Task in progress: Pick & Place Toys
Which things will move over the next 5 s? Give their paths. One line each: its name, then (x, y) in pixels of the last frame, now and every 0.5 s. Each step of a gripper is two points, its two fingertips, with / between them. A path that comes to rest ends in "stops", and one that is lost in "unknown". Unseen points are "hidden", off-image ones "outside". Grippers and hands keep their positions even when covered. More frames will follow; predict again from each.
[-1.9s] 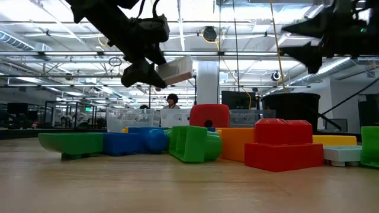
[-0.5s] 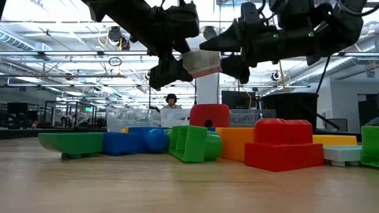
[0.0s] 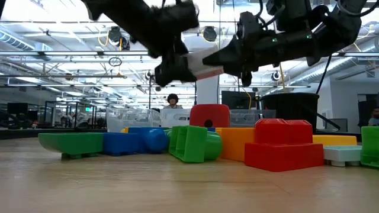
small white box: (204, 64) (214, 51) (227, 77) (239, 103) (243, 113) (245, 118) stops
red foam die: (209, 123) (209, 123) (209, 123) (209, 123) (209, 123) (209, 123) (209, 123) (209, 123) (210, 122) (211, 121) (210, 100)
robot's left gripper: (191, 56)/(197, 78) (171, 43)/(169, 38) (137, 48)/(137, 41) (136, 55)/(136, 48) (135, 57)/(136, 51) (135, 58)/(136, 50) (135, 57)/(135, 48) (135, 58)/(135, 47) (135, 60)/(134, 50) (134, 60)/(134, 49) (134, 60)/(135, 46)
robot's right gripper: (205, 59)/(205, 61) (218, 51)/(219, 52) (241, 85)/(242, 84) (246, 106)/(247, 105) (237, 96)/(242, 92) (212, 51)/(216, 59) (197, 61)/(201, 63) (206, 113)/(206, 101) (214, 117)/(217, 108) (223, 123)/(224, 118) (214, 93)/(216, 91)

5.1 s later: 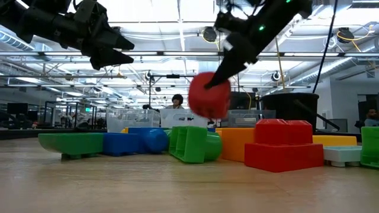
red foam die: (210, 95) (208, 81) (206, 67) (196, 42) (186, 31) (187, 27) (187, 29) (184, 29) (177, 26) (169, 26) (162, 25)
robot's left gripper: (135, 60)/(135, 46) (133, 66)/(129, 49) (137, 94)/(140, 87) (156, 44)/(150, 46) (156, 27)/(150, 33) (172, 26)/(169, 36) (174, 29)/(172, 37) (172, 22)/(171, 33) (172, 5)/(171, 16) (172, 13)/(169, 14) (168, 4)/(165, 7)
robot's right gripper: (214, 80)/(216, 80) (221, 59)/(223, 61) (219, 57)/(221, 59) (207, 26)/(208, 33) (198, 12)/(198, 21) (195, 11)/(196, 19) (195, 8)/(195, 17) (196, 11)/(196, 20) (192, 16)/(192, 23) (186, 26)/(186, 28) (188, 22)/(188, 25)

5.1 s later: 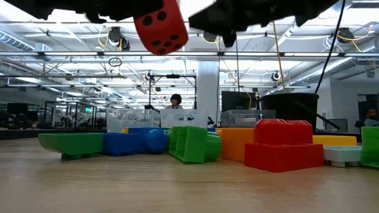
red foam die: (160, 25) (168, 38) (182, 85) (185, 104) (185, 115) (185, 118) stops
robot's left gripper: (166, 1)/(164, 3) (172, 23)/(172, 25) (187, 73)/(187, 77) (191, 98)/(190, 101) (186, 104)/(187, 111) (184, 103)/(188, 113) (186, 98)/(190, 109) (182, 82)/(189, 87) (188, 91)/(189, 93) (182, 101)/(182, 102) (188, 109)/(188, 109)
robot's right gripper: (191, 16)/(191, 19) outside (217, 20)/(217, 21) (217, 22)/(217, 22) stops

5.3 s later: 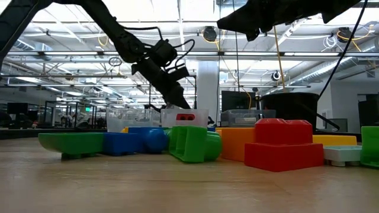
teal foam die: hidden hidden hidden hidden hidden hidden hidden hidden (2, 111) (5, 117) (27, 116)
robot's left gripper: (188, 110)/(188, 110) (192, 106)/(192, 107) (169, 78)/(170, 78) (62, 59)/(63, 49) outside outside (0, 57)/outside outside (15, 103)/(14, 104) (4, 73)/(4, 73) (4, 97)/(2, 97)
robot's right gripper: (218, 24)/(218, 24) (218, 25)/(218, 25) (218, 25)/(218, 25) (219, 20)/(219, 20) outside outside outside outside outside outside outside

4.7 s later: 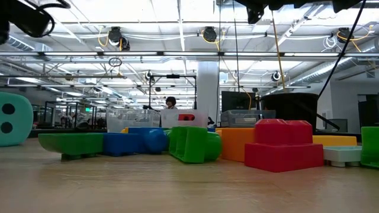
teal foam die: (5, 119) (43, 114) (21, 116) (12, 118) (11, 119) (11, 119) (15, 116) (29, 115) (36, 114) (26, 117) (27, 120)
robot's left gripper: outside (54, 90)/(53, 90) (67, 86)/(63, 86) (50, 94)/(32, 86) (48, 94)/(31, 86) outside (20, 97)/outside (43, 99)/(13, 113) (54, 101)/(29, 113) (36, 105)/outside (29, 112)/(5, 124)

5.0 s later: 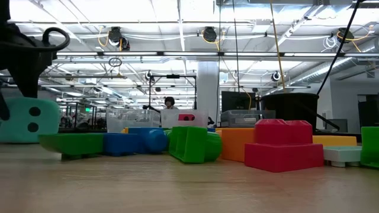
teal foam die: (27, 120) (31, 120) (72, 89) (118, 28) (149, 1) (148, 0) (140, 0) (145, 0) (258, 91) (327, 116) (378, 118)
flat curved green block: (72, 145) (72, 145) (72, 145) (72, 145) (72, 145) (72, 145) (72, 145) (72, 145) (41, 144) (26, 146) (17, 149)
flat blue block: (121, 144) (121, 144) (121, 144) (121, 144) (121, 144) (121, 144) (121, 144) (121, 144) (98, 144) (92, 144) (92, 144)
blue block with round stud: (148, 140) (148, 140) (148, 140) (148, 140) (148, 140) (148, 140) (148, 140) (148, 140) (134, 141) (130, 141) (130, 141)
robot's left gripper: (29, 112)/(5, 124) (33, 110)/(17, 120) (68, 71)/(61, 75) (115, 3)/outside outside outside outside outside outside (154, 22)/(154, 22) (164, 56)/(164, 56)
robot's right gripper: outside outside outside (201, 15)/(203, 17) outside outside outside outside outside outside outside

